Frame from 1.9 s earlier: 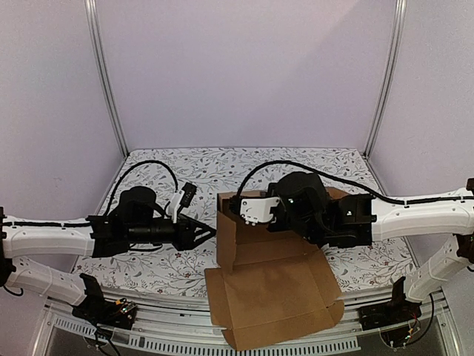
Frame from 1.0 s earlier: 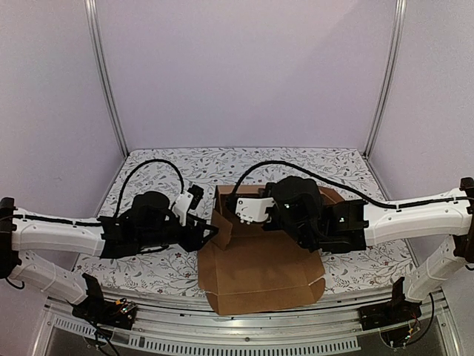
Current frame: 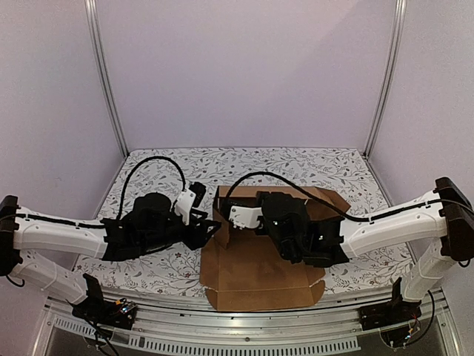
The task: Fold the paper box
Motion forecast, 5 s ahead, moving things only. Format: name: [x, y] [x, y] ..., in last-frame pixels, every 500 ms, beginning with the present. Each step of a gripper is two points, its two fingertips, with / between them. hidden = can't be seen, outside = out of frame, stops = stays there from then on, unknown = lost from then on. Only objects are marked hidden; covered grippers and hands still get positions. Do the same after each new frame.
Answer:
robot's left gripper: [207, 216]/[220, 225] [209, 217]/[223, 228] [209, 211]/[224, 221] [212, 212]/[228, 221] [212, 206]/[228, 213] [211, 202]/[229, 207] [221, 197]/[239, 203] [223, 195]/[239, 203] [227, 197]/[235, 202] [230, 195]/[238, 199] [227, 196]/[240, 201]

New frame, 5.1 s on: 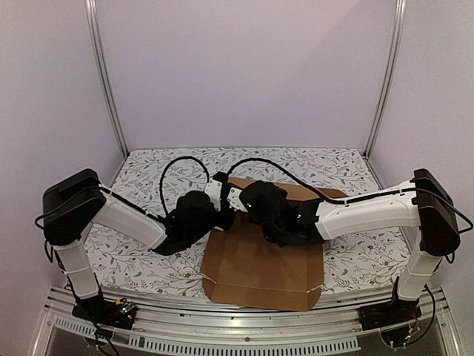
brown cardboard box: [268, 240] [267, 240] [267, 240] [265, 256] [261, 259] [261, 267] stops
robot's left gripper: [227, 197]/[239, 202] [226, 205]/[237, 210] [229, 204]/[233, 206] [238, 204]/[239, 204] [236, 206]/[237, 206] [246, 212]/[246, 213] [255, 213]/[255, 213] [253, 212]/[257, 216] [247, 213]/[252, 218] [248, 212]/[253, 218] [251, 216]/[252, 217]
robot's right gripper: [259, 192]/[259, 192] [257, 193]/[258, 192] [259, 192]/[259, 191] [236, 209]/[247, 183] [245, 195]/[268, 160] [258, 179]/[276, 163] [257, 175]/[257, 174] [252, 186]/[252, 186] stops

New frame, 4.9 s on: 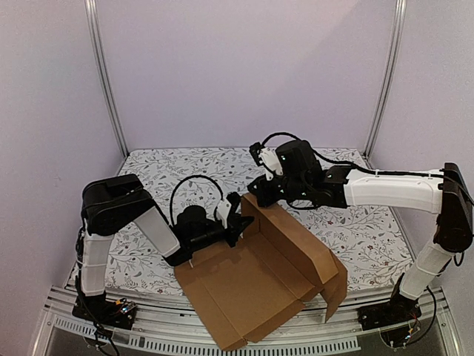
brown cardboard box: [261, 270] [260, 269] [260, 268] [261, 267] [262, 266] [264, 265] [265, 265] [268, 265] [266, 258] [261, 248] [251, 236]
robot's left gripper: [251, 217]/[252, 217] [251, 216]/[251, 216] [250, 215]/[250, 215] [250, 215]/[250, 215] [250, 215]/[251, 216] [248, 214]/[252, 218] [252, 206]/[257, 211] [256, 210]/[256, 210] [252, 210]/[253, 211] [228, 203]/[228, 203] [205, 203]/[205, 204]
robot's right gripper: [249, 188]/[249, 188] [246, 190]/[247, 190] [243, 191]/[244, 191] [245, 191]/[245, 191] [244, 181]/[244, 180] [240, 190]/[241, 190] [243, 190]/[243, 190] [245, 191]/[246, 191] [249, 192]/[261, 186] [281, 168]/[301, 158] [313, 176]/[317, 174]

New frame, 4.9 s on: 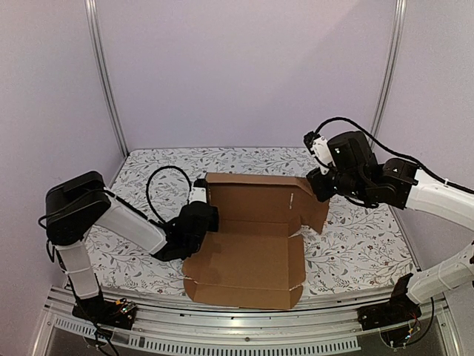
brown cardboard box: [250, 237] [253, 233] [253, 233] [254, 233] [256, 232] [257, 231] [255, 220] [249, 208] [246, 199] [246, 200] [247, 206]
robot's right gripper: [309, 176]/[317, 172] [310, 176]/[310, 176] [296, 180]/[296, 180] [286, 178]/[286, 178] [278, 173]/[278, 173] [284, 174]/[284, 174] [310, 181]/[310, 181] [323, 197]/[323, 196] [301, 181]/[301, 181] [289, 166]/[289, 165] [285, 175]/[285, 174]

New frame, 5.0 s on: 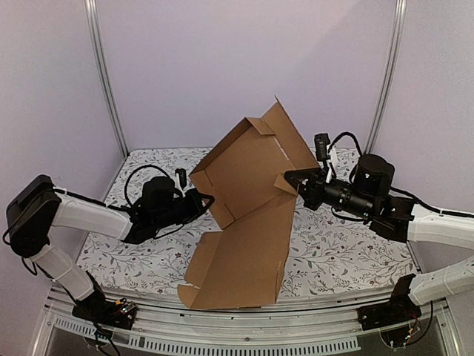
brown cardboard box: [247, 206] [258, 219] [263, 212] [255, 216] [243, 222] [234, 229] [228, 230] [225, 228] [223, 225] [225, 224] [231, 225]
robot's left gripper: [213, 199]/[213, 199] [213, 195]/[213, 195] [212, 183]/[213, 183] [203, 176]/[204, 176] [198, 176]/[198, 176] [201, 176]/[202, 176] [201, 176]/[201, 176] [196, 176]/[196, 176] [189, 175]/[189, 175] [191, 179]/[192, 179] [189, 179]/[189, 179]
robot's right gripper: [285, 175]/[285, 175] [294, 192]/[294, 192] [302, 189]/[304, 187] [324, 193]/[333, 182] [332, 191]/[344, 174] [318, 204]/[327, 185] [300, 214]/[303, 195] [280, 211]/[289, 193] [272, 191]/[288, 178] [265, 184]/[283, 174] [266, 181]/[285, 173]

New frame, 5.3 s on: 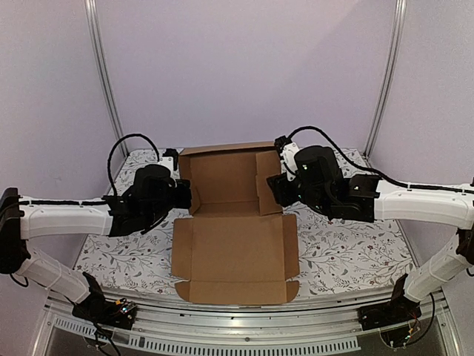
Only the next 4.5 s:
brown cardboard box: [234, 225] [234, 228] [236, 227] [239, 226] [236, 228] [236, 231] [239, 230] [242, 230] [244, 231] [244, 238]
robot's left gripper: [188, 183]/[189, 183] [186, 190]/[186, 190] [186, 191]/[187, 191] [186, 193]/[187, 193] [185, 193]/[185, 193] [186, 193]/[186, 193] [187, 194]/[188, 194] [190, 196]/[190, 196] [191, 200]/[191, 200] [195, 203]/[195, 203]
robot's right gripper: [269, 180]/[287, 172] [262, 186]/[285, 177] [264, 184]/[284, 177] [275, 178]/[289, 175] [266, 182]/[286, 176] [258, 190]/[278, 181] [265, 182]/[280, 177] [269, 178]/[280, 176] [277, 177]/[278, 177] [279, 182]/[280, 182]

